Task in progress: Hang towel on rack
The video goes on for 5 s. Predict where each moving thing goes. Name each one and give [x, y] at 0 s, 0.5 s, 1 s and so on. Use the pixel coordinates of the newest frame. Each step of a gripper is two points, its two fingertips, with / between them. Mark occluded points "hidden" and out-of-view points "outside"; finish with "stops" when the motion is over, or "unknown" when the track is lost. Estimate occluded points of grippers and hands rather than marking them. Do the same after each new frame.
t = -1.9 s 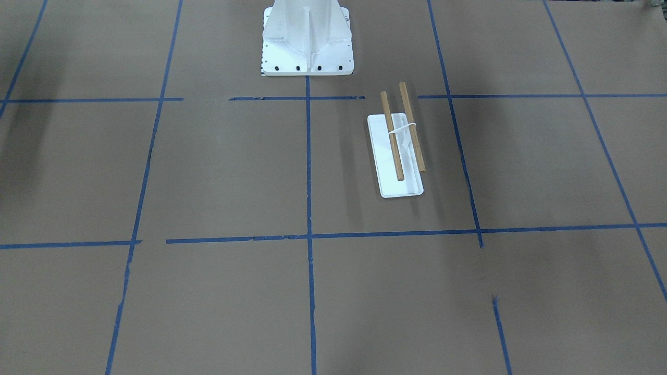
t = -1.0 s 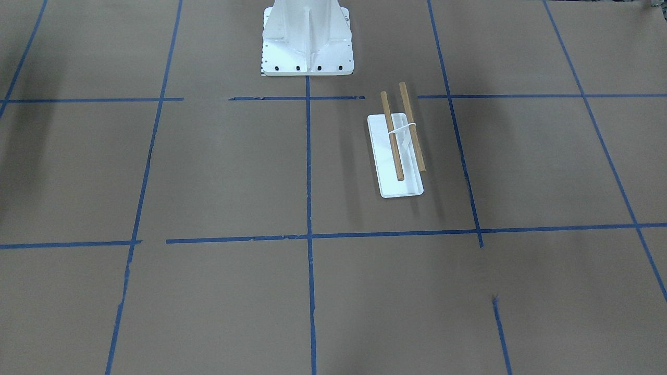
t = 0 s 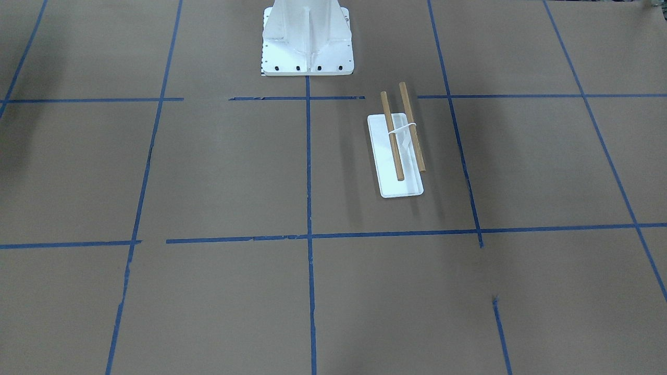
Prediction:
purple towel: hidden hidden hidden hidden hidden hidden hidden hidden [42, 213] [129, 178] [216, 161]
robot's left gripper: outside outside outside outside outside outside outside outside outside/[656, 156] [642, 189]/[597, 171] [513, 186]/[475, 182]
robot's right gripper: outside outside outside outside outside outside outside outside outside [89, 122]/[88, 123] [216, 105]/[215, 105]

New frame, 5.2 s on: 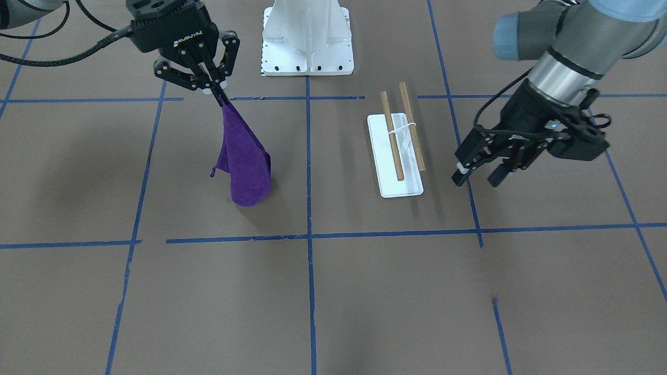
purple towel: [244, 158] [267, 152] [291, 146] [298, 144] [297, 144] [297, 145] [298, 146] [322, 153] [359, 163] [385, 162] [405, 155]
robot's left gripper: [462, 180]/[429, 180] [376, 160]/[348, 165] [337, 141]/[313, 146] [327, 134]/[304, 140] [319, 131]/[299, 136] [311, 134]/[309, 134] [312, 133]/[311, 133] [341, 133]/[341, 134] [398, 136]/[397, 136] [444, 139]/[444, 139] [459, 143]/[458, 143]
robot's right gripper: [241, 96]/[240, 97] [282, 81]/[281, 82] [292, 75]/[291, 75] [291, 76]/[290, 76] [293, 76]/[293, 76] [292, 77]/[291, 77] [283, 86]/[275, 90] [253, 99]/[211, 117] [177, 125]/[126, 141] [109, 136]/[54, 153] [62, 139]/[6, 153]

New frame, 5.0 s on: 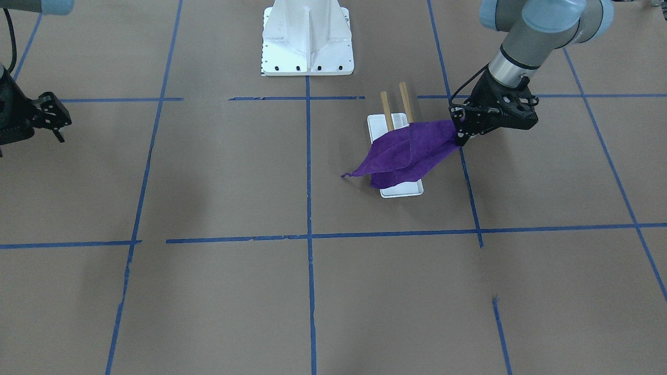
robot's left gripper: [459, 144]/[458, 144] [468, 149]/[458, 148] [547, 161]/[507, 151] [639, 150]/[600, 144] outside outside outside outside stops
robot's right gripper: [57, 139]/[1, 152] [16, 138]/outside outside outside outside outside outside stops

